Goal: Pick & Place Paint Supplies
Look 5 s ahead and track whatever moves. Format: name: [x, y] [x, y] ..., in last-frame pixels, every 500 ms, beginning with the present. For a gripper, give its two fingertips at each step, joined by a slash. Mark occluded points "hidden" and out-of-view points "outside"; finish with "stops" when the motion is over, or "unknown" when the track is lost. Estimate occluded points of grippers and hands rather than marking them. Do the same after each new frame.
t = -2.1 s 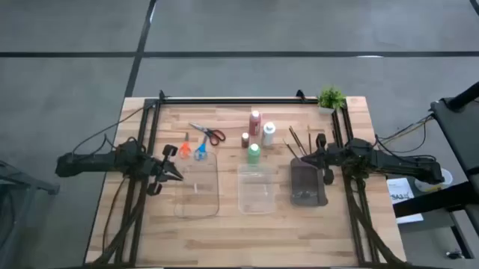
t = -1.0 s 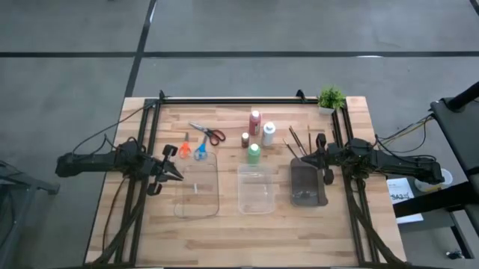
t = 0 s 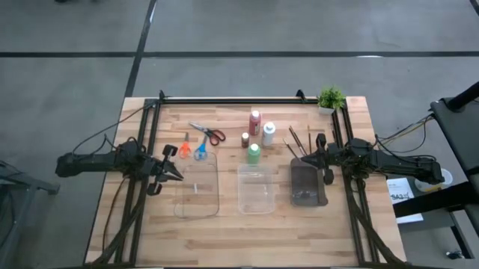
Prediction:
robot's right gripper: [301, 159]/[301, 159] [301, 159]/[301, 159] [301, 159]/[301, 159] [301, 159]/[301, 159] [301, 159]/[301, 159] [301, 159]/[301, 159] [301, 159]/[301, 159] [301, 158]/[301, 158] [300, 157]/[300, 157] [304, 152]/[304, 152] [303, 150]/[303, 150]

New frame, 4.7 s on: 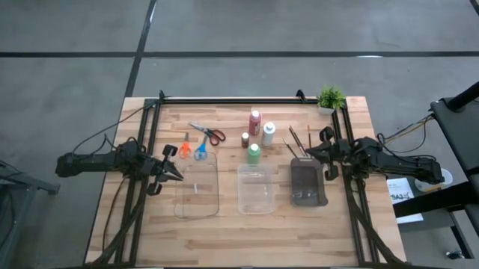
robot's right gripper: [306, 150]/[306, 150] [295, 147]/[295, 147] [265, 138]/[265, 138] [261, 132]/[261, 132] [261, 145]/[261, 145] [254, 147]/[254, 146] [251, 155]/[251, 145] stops

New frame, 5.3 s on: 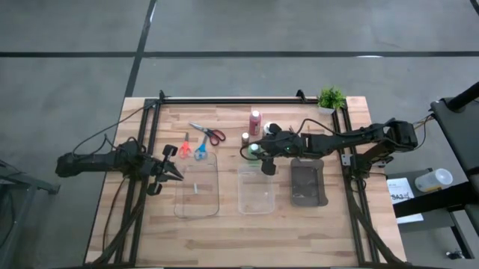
green paint bottle: [254, 155] [254, 155] [253, 154] [251, 152] [253, 156] [260, 169] [261, 173] stops
robot's right gripper: [252, 152]/[254, 144] [251, 151]/[253, 144] [251, 150]/[252, 145] [249, 149]/[250, 144] [258, 149]/[259, 144] [263, 169]/[264, 163] [257, 171]/[258, 166] [257, 171]/[258, 166] [259, 172]/[261, 164] [259, 171]/[261, 162] [267, 152]/[271, 143]

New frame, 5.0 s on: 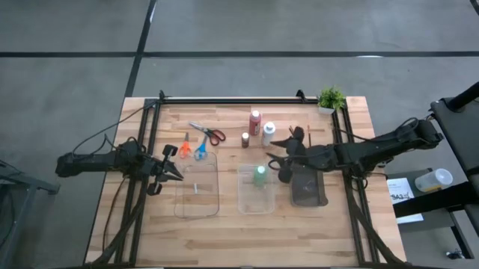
white paint bottle: [268, 134] [268, 134] [268, 134] [268, 134] [268, 134] [268, 134] [269, 133] [269, 133] [269, 132] [260, 135] [253, 151]
robot's right gripper: [267, 152]/[271, 143] [268, 137]/[272, 128] [268, 126]/[274, 117] [265, 128]/[272, 119] [265, 126]/[271, 118] [266, 127]/[272, 118] [267, 125]/[271, 120] [268, 125]/[271, 121] [267, 125]/[270, 120] [261, 131]/[264, 125] [253, 148]/[254, 142]

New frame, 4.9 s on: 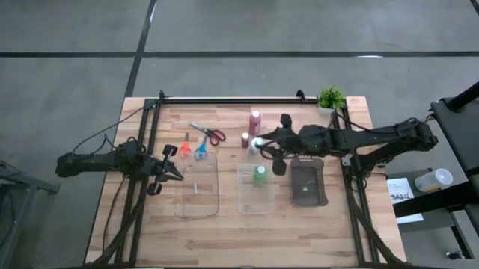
white paint bottle: [254, 148] [245, 161] [245, 166] [245, 170] [247, 172] [247, 175] stops
robot's right gripper: [256, 145]/[257, 139] [243, 159]/[244, 152] [242, 165]/[242, 158] [242, 168]/[242, 161] [245, 169]/[246, 163] [243, 171]/[244, 165] [243, 172]/[244, 166] [243, 172]/[244, 166] [241, 173]/[242, 162] [241, 152]/[244, 141] [251, 117]/[256, 108]

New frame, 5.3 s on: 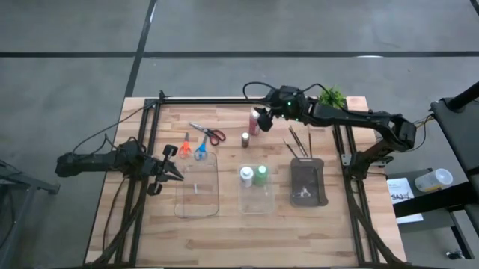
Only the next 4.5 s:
red paint bottle: [254, 123] [254, 123] [254, 123] [254, 123] [255, 123] [255, 123] [254, 121] [256, 124] [260, 139] [264, 165]
robot's right gripper: [254, 109]/[259, 101] [253, 113]/[258, 105] [251, 116]/[256, 109] [251, 117]/[255, 111] [251, 116]/[254, 112] [252, 116]/[254, 112] [252, 113]/[255, 109] [255, 114]/[257, 109] [266, 135]/[267, 128] [271, 162]/[270, 155]

